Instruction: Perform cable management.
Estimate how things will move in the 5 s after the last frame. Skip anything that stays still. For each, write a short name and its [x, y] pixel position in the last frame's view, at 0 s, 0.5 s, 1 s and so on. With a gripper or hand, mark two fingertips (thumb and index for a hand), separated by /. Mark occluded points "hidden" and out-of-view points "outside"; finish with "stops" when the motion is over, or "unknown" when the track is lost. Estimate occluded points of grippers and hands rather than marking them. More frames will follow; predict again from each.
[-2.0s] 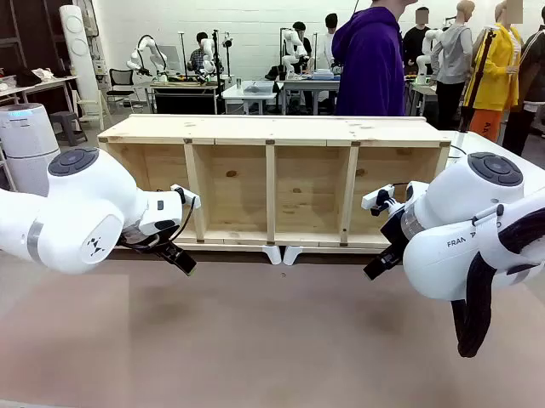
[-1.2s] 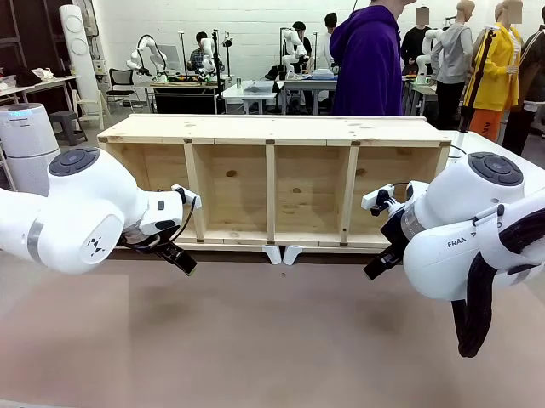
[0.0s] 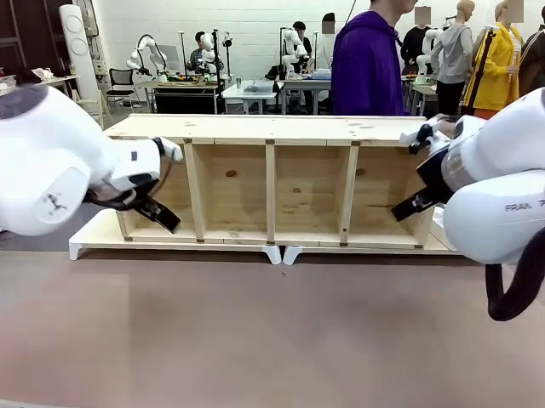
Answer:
black power cable with plug: hidden [479, 170] [482, 167] [449, 159] [324, 127] hidden hidden hidden hidden hidden hidden
human hand: outside outside outside [265, 89]/[260, 94] [198, 41]/[191, 46] outside outside outside outside outside outside
robot's left gripper: [176, 229]/[148, 211] [131, 186]/[94, 168] [89, 166]/[41, 147] [91, 169]/[44, 150] stops
robot's right gripper: [430, 200]/[396, 216] [467, 160]/[426, 178] [540, 125]/[483, 143] outside/[491, 144] stops

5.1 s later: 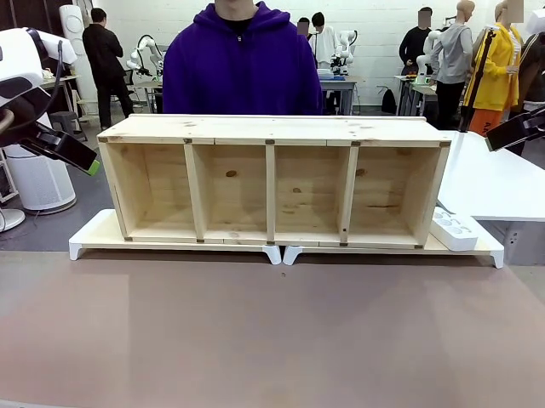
black power cable with plug: hidden hidden hidden hidden hidden hidden [215, 253] [218, 259] [209, 259] [202, 273] [195, 280]

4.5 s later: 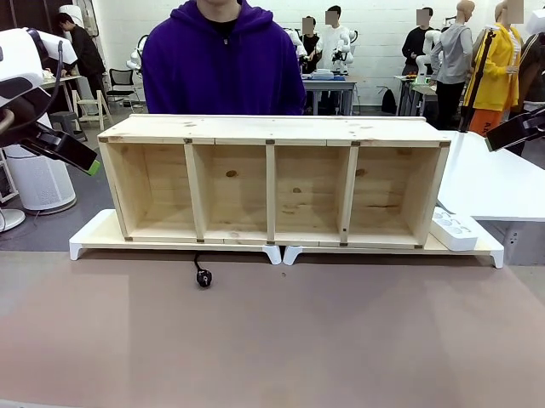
black power cable with plug: [202, 273] [195, 280] [188, 287] stops
robot's right gripper: outside/[490, 143] outside/[490, 143] outside/[490, 143] outside/[490, 143] outside/[490, 143] [481, 127]/[431, 150] [390, 154]/[349, 175] [310, 176]/[272, 191] [275, 214]/[239, 230] [242, 236]/[206, 255] [233, 229]/[198, 249]

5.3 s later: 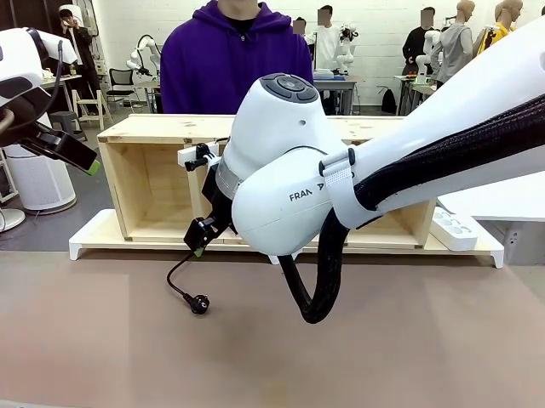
robot's right gripper: [233, 231]/[197, 251] [233, 231]/[197, 251] [216, 248]/[184, 269] [213, 267]/[183, 288] [205, 276]/[176, 296] [203, 290]/[174, 310] [202, 294]/[181, 310] [200, 294]/[180, 309] [197, 298]/[185, 307] [192, 303]/[192, 303] [193, 300]/[189, 303]

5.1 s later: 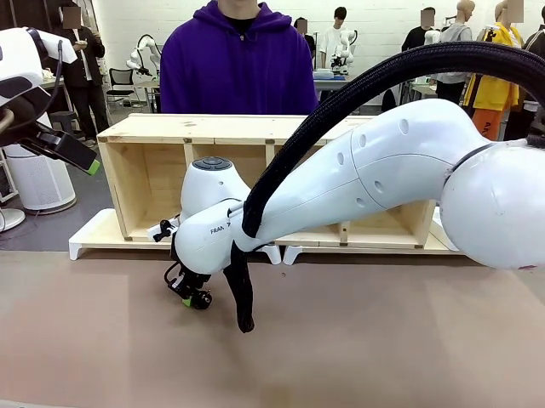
black power cable with plug: [186, 285] [186, 285] [186, 286] [182, 292] [213, 294] [235, 306] [243, 309] [243, 309] [260, 303] [302, 287] [347, 252]
robot's right gripper: [193, 299]/[188, 303] [194, 300]/[189, 303] [194, 300]/[189, 303] [189, 312]/[184, 316] [221, 317]/[215, 321] [246, 329]/[239, 333] [255, 332]/[248, 336] [255, 332]/[248, 336] [262, 349]/[254, 354] [317, 312]/[308, 315] [387, 264]/[378, 264]

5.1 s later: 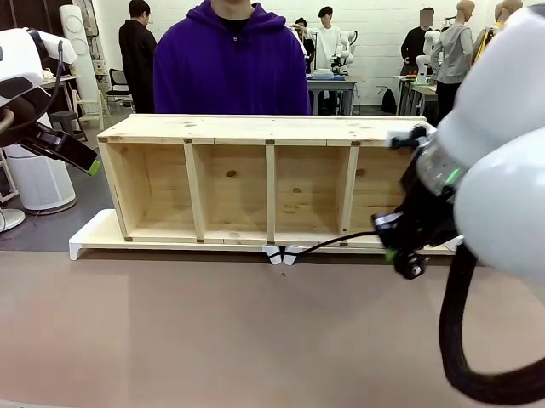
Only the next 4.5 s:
black power cable with plug: [356, 242] [388, 220] [397, 224] [393, 230] [402, 227] [415, 221] [415, 218] [413, 216] [410, 214] [406, 222]
robot's right gripper: [402, 254]/[393, 254] [462, 220]/[452, 219] [488, 221]/[479, 220] [483, 222]/[474, 222] [484, 222]/[475, 222] [526, 215]/[517, 215] [534, 191]/[525, 192] [510, 170]/[503, 172] [491, 169]/[484, 170] [484, 173]/[477, 173]

